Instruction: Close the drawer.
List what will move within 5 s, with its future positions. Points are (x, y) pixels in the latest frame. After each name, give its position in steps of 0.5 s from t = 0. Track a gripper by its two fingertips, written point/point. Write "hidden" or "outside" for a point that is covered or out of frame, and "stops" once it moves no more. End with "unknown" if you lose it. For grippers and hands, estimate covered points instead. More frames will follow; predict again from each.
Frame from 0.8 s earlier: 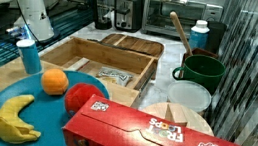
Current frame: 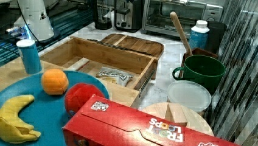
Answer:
wooden drawer with black handle: (99, 69) (99, 69) (99, 69) (99, 69) (99, 69) (98, 70) (95, 72) (93, 74) (84, 82) (72, 94) (63, 102)
robot gripper: outside outside (112, 14)/(127, 13) (120, 23)/(133, 21) (130, 30)/(135, 30) (129, 37)/(131, 37) (122, 43)/(124, 44) (114, 50)/(116, 51) (106, 58)/(108, 58) (94, 68)/(97, 69) (87, 76)/(90, 76)

